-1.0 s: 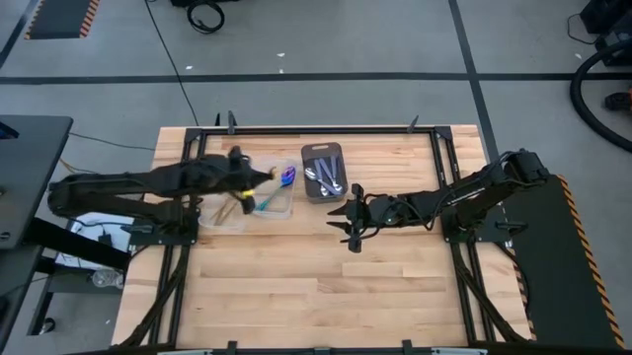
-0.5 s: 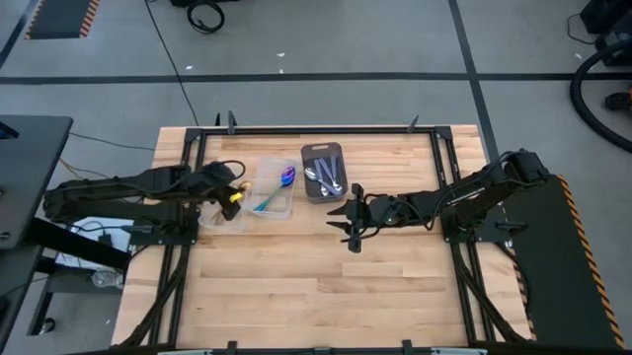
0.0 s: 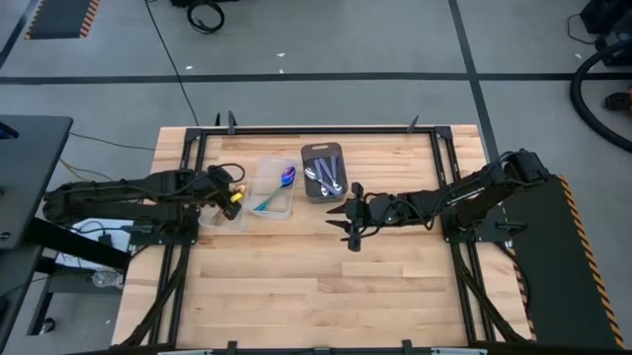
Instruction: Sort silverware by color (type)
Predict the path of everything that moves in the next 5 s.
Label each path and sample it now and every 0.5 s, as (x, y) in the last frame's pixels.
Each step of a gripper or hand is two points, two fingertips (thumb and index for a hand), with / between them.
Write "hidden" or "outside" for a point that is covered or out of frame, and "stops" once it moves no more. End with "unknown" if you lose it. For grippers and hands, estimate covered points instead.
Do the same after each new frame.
robot's left gripper: (235, 195)/(236, 196) (230, 194)/(232, 196) (249, 187)/(253, 193) (255, 201)/(257, 208) (252, 202)/(252, 209) (251, 211)/(250, 219) (250, 214)/(250, 223) stops
robot's right gripper: (326, 221)/(327, 213) (326, 221)/(326, 212) (328, 218)/(329, 209) (348, 207)/(349, 202) (372, 196)/(373, 192) (384, 195)/(384, 192) (389, 201)/(389, 198) (393, 196)/(393, 193) stops

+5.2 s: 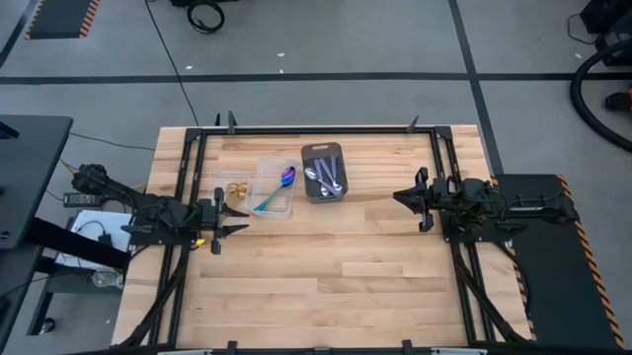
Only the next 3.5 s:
human hand: outside outside outside outside (1, 309)/(5, 307) (4, 305)/(10, 307) (8, 301)/(15, 307) (10, 299)/(19, 308)

